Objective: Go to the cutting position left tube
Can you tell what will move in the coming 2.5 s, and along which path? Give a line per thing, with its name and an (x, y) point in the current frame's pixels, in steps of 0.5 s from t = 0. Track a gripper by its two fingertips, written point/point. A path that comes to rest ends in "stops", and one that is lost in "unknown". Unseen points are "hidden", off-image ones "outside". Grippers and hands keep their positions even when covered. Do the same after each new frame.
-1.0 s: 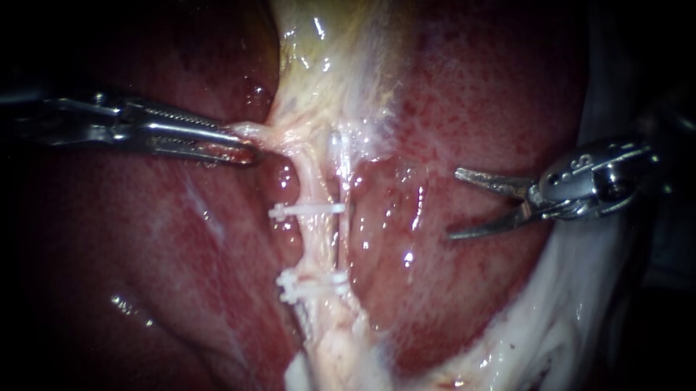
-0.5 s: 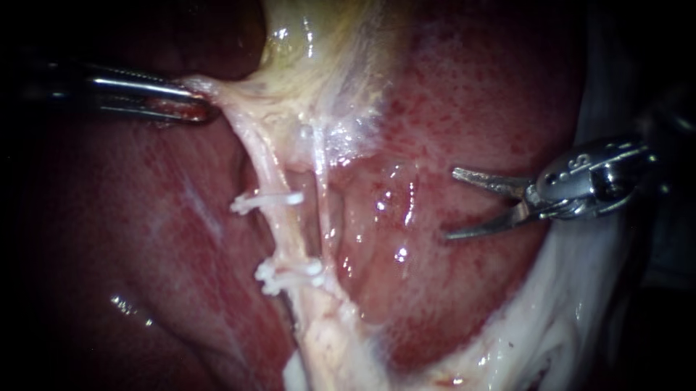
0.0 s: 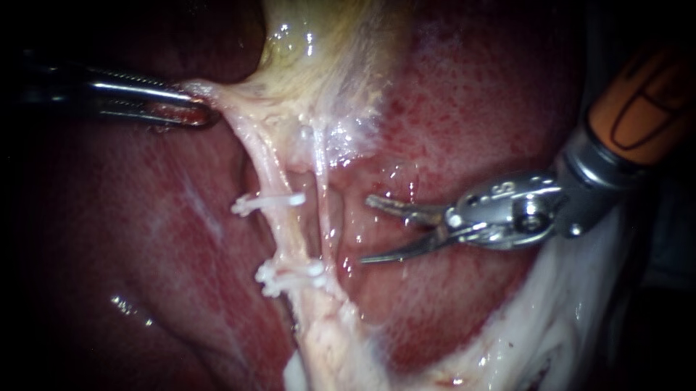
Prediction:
right gripper: (368, 199)/(360, 261) (326, 212)/(320, 262) (308, 219)/(302, 266) (298, 227)/(293, 273) (246, 230)/(245, 277) (222, 228)/(223, 274)

